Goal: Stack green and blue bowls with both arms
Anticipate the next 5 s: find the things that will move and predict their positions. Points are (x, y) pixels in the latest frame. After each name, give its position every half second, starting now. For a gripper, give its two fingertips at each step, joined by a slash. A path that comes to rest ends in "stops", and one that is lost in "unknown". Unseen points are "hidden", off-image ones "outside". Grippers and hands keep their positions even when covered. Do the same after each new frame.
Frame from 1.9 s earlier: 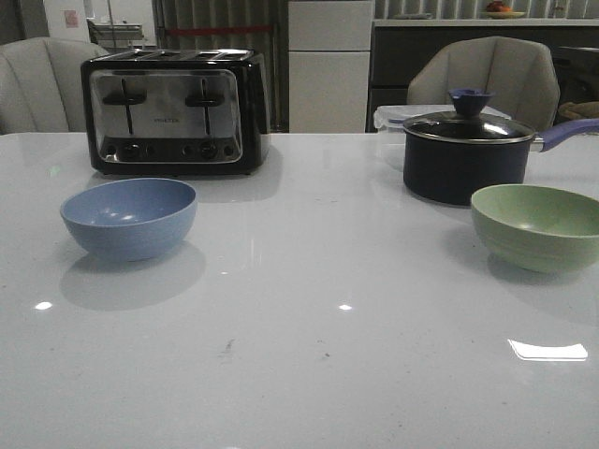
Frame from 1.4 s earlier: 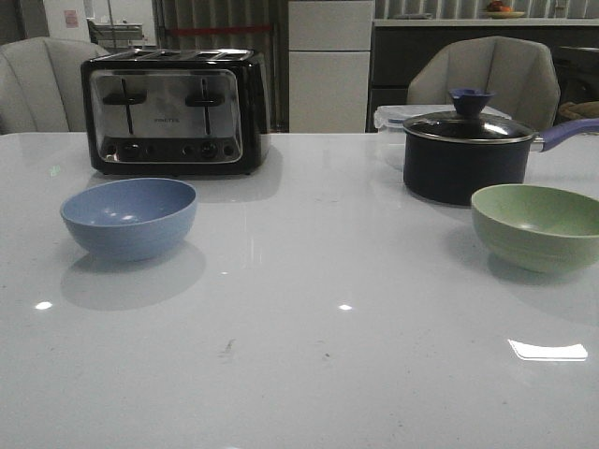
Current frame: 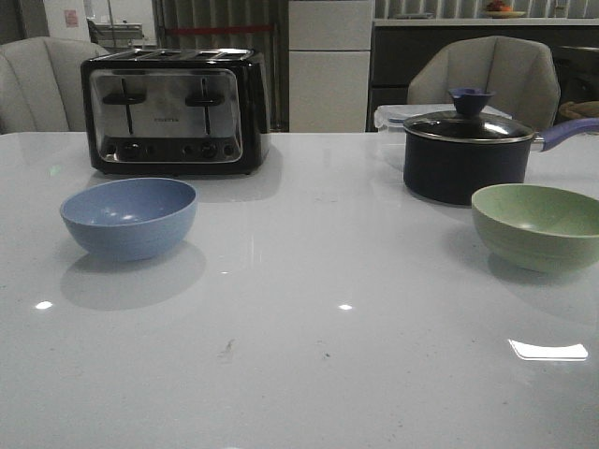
green bowl: (541, 228) (541, 228) (541, 228) (541, 228) (544, 228) (502, 205) (371, 209) (298, 272) (299, 274) stops
robot's right gripper: outside outside outside (593, 212)/outside outside (579, 193)/(597, 195) (391, 183)/(406, 182) (339, 260)/(355, 257) (341, 260)/(370, 250) (368, 86)/(407, 83) (583, 72)/outside

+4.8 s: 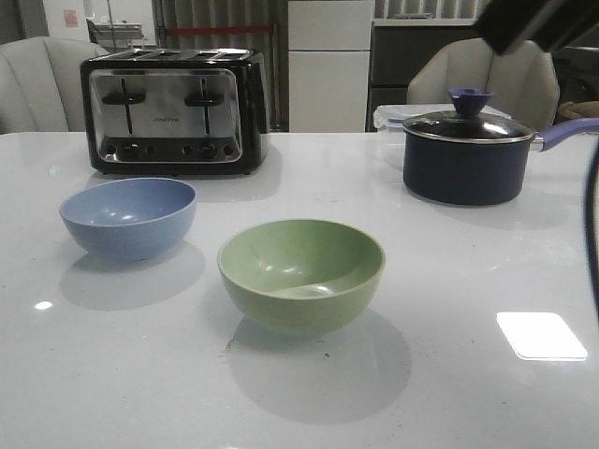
blue bowl: (128, 219) (128, 219) (128, 219) (128, 219) (128, 219) (174, 179) (221, 138) (296, 193) (303, 242) (302, 249) (302, 251)
robot's left gripper: outside outside outside outside/(53, 203) (59, 227)/(104, 224) (76, 218)/(88, 218) (136, 116)/(147, 114) (252, 179)/(263, 180) (257, 229)/(267, 231) (248, 228)/(275, 234) (233, 152)/(270, 160)
robot's right gripper: (497, 49)/(540, 46) outside stops

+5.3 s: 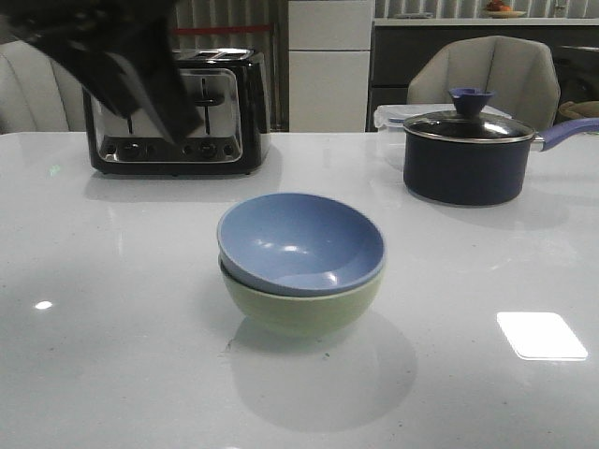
robot's left gripper: (135, 119)/(174, 139) outside outside outside outside outside outside stops

